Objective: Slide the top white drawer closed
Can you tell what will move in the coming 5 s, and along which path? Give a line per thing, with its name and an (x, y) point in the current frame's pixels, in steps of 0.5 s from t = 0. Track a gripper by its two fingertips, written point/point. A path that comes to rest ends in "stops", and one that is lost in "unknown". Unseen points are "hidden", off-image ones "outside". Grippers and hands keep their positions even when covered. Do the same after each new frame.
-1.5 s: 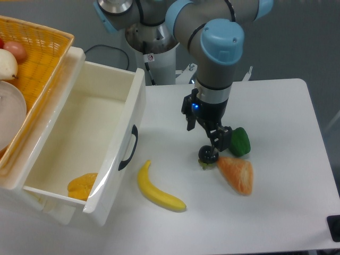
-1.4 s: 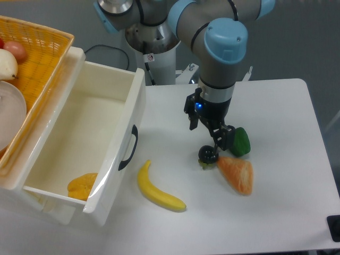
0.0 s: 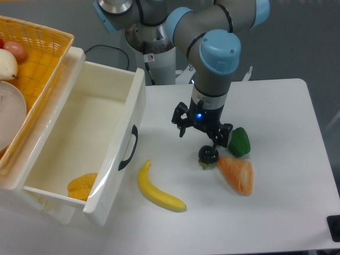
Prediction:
white drawer with black handle: (88, 140) (88, 140) (88, 140) (88, 140) (88, 140) (88, 140) (87, 140) (84, 140) (79, 139) (71, 136) (63, 133)
yellow bell pepper: (83, 188) (83, 188) (83, 188) (83, 188) (83, 188) (83, 188) (83, 188) (79, 187) (72, 186) (63, 183) (53, 180)
gripper: (213, 150)/(183, 136) (209, 156)/(178, 146) (198, 173)/(168, 164) (192, 176)/(163, 166) (182, 176)/(154, 166) (176, 177)/(148, 166) (170, 177)/(142, 166) (167, 176)/(139, 165) (161, 175)/(133, 162) (152, 173)/(125, 159) (142, 171)/(115, 157)

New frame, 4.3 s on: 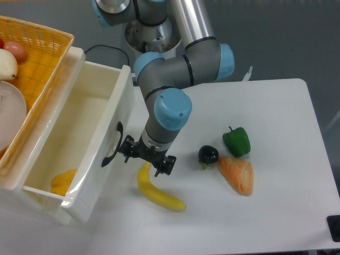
white drawer with black handle: (74, 137) (66, 134) (58, 132) (51, 131) (49, 130) (47, 130) stops
yellow bell pepper: (67, 184) (57, 181) (47, 179) (39, 177) hidden hidden hidden hidden hidden hidden hidden
gripper: (154, 173)/(127, 160) (145, 172)/(118, 158) (136, 171)/(109, 156) (128, 170)/(101, 154) (124, 170)/(97, 154) (122, 170)/(96, 154) (121, 170)/(95, 154) (120, 170)/(94, 154) (141, 176)/(113, 160) (182, 169)/(155, 151) (222, 151)/(200, 130)

